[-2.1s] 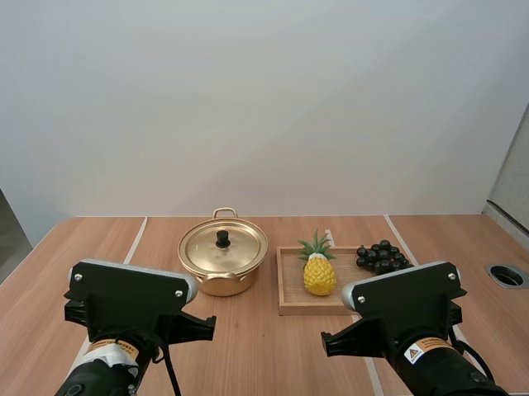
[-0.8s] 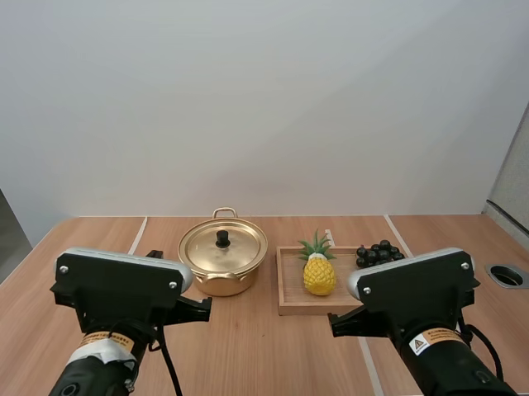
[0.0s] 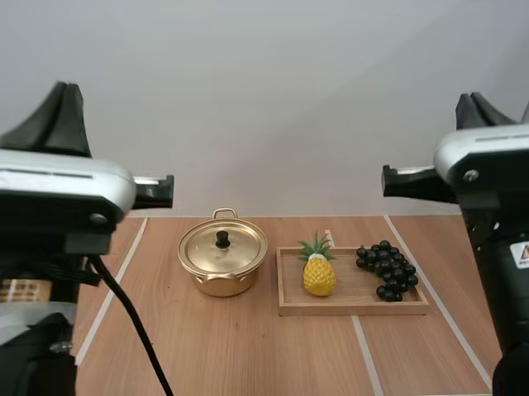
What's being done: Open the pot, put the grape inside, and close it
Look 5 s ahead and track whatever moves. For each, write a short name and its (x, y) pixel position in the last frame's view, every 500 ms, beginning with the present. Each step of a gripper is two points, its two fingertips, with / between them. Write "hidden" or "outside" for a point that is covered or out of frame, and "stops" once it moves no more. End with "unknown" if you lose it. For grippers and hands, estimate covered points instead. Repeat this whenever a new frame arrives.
robot's left gripper: (64, 89)/(64, 89) outside outside (143, 51)/(143, 51) (173, 80)/(173, 80) (184, 149)/(184, 149) (162, 148)/(204, 152) (176, 171)/(213, 175) (190, 180)/(224, 186) (197, 197)/(228, 207) (209, 198)/(240, 211)
robot's right gripper: (467, 101)/(467, 101) outside (457, 29)/(457, 29) (439, 59)/(439, 59) (420, 154)/(420, 154) (433, 177)/(433, 177) (408, 184)/(462, 176) stops

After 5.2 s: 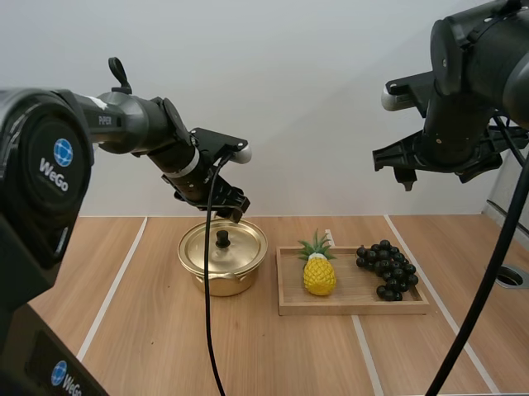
gold pot lid with black knob: (223, 247) (223, 247) (223, 247) (223, 246) (218, 188) hidden hidden hidden hidden hidden hidden
robot's left gripper: (209, 205)/(240, 217) (212, 224)/(241, 235) (212, 232)/(241, 243) (223, 234)/(234, 237) (219, 187)/(231, 189) (207, 86)/(221, 90) outside outside outside stops
robot's right gripper: (407, 183)/(461, 176) (407, 183)/(461, 176) (407, 183)/(461, 176) (407, 183)/(461, 176) (405, 176)/(458, 169) (393, 175)/(445, 170) (392, 176)/(443, 170) (380, 223)/(426, 216) (374, 236)/(417, 234) (376, 246)/(417, 248) (370, 258)/(409, 260)

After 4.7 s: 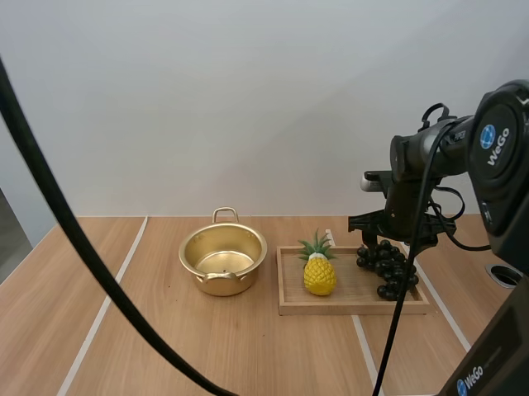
bunch of dark grapes: (388, 269) (389, 269) (387, 264) (386, 252) (391, 214) (368, 146) (302, 124) (253, 141) (219, 192) (210, 219) (219, 230)
robot's right gripper: (373, 251)/(414, 253) (371, 265)/(409, 266) (372, 273)/(405, 272) (381, 259)/(402, 259) (396, 210)/(418, 211) (376, 138)/(397, 136) (307, 115)/(324, 112) (245, 134)/(261, 128) (216, 190)/(230, 183) (210, 215)/(223, 208) (217, 232)/(229, 224)

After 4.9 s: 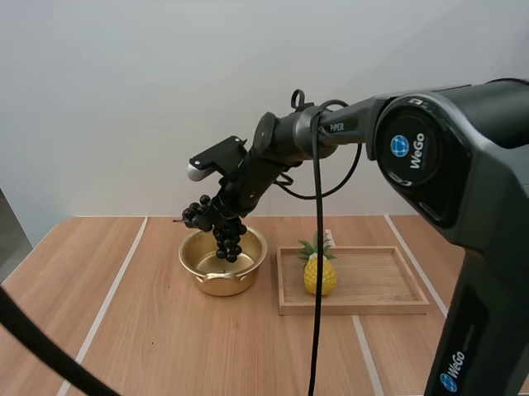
bunch of dark grapes: (217, 226) (227, 247) (226, 253) stops
robot's right gripper: (217, 225)/(228, 217) (230, 250)/(240, 242) (235, 260)/(244, 252) (235, 265)/(244, 257) (232, 260)/(244, 253) (222, 250)/(248, 232) (225, 238)/(250, 218) (240, 137)/(274, 122) (347, 36)/(395, 28) outside outside

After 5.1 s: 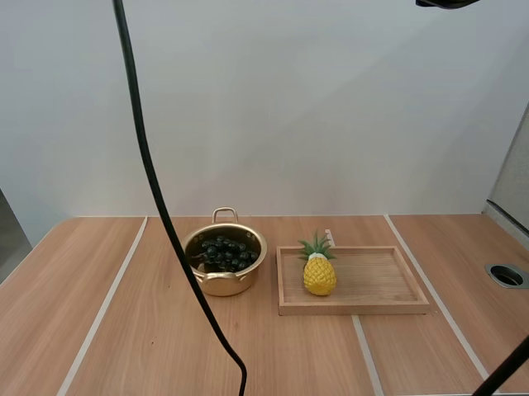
gold pot lid with black knob: hidden (161, 63) (180, 148) (194, 191) (202, 213) (209, 224) (213, 234) (220, 236) (220, 234) (222, 244) (218, 246)
robot's left gripper: outside (158, 36)/(177, 40) (180, 127)/(195, 131) (197, 179)/(211, 182) (203, 189)/(216, 193) (212, 209)/(225, 212) (216, 219)/(227, 223) (222, 221)/(233, 225) (222, 218)/(233, 222) (224, 231)/(235, 235) (218, 234)/(229, 237)
robot's right gripper: outside outside outside outside outside outside (420, 2)/(420, 2) (420, 4)/(420, 4) stops

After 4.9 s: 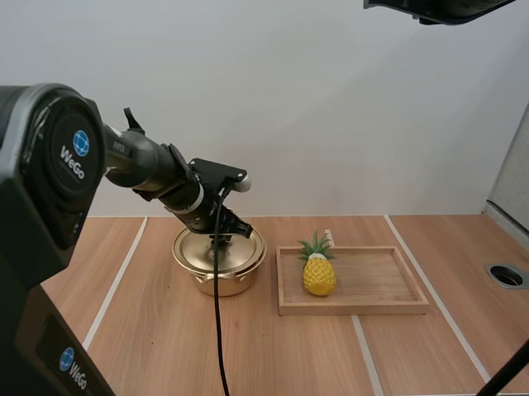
robot's left gripper: (219, 233)/(230, 237) (219, 233)/(230, 237) (221, 233)/(232, 236) (221, 236)/(232, 239) (222, 236)/(233, 239) (213, 204)/(245, 214) (205, 171)/(238, 176) (176, 38)/(176, 38) outside (137, 39)/(137, 39) (115, 13)/(116, 13)
robot's right gripper: (420, 6)/(420, 6) (420, 7)/(420, 7) (420, 7)/(420, 7) (420, 7)/(420, 7) (420, 7)/(420, 7) (419, 13)/(419, 13) (420, 17)/(420, 17) (420, 11)/(420, 11) (415, 16)/(415, 16) (391, 42)/(391, 42) (379, 105)/(379, 105)

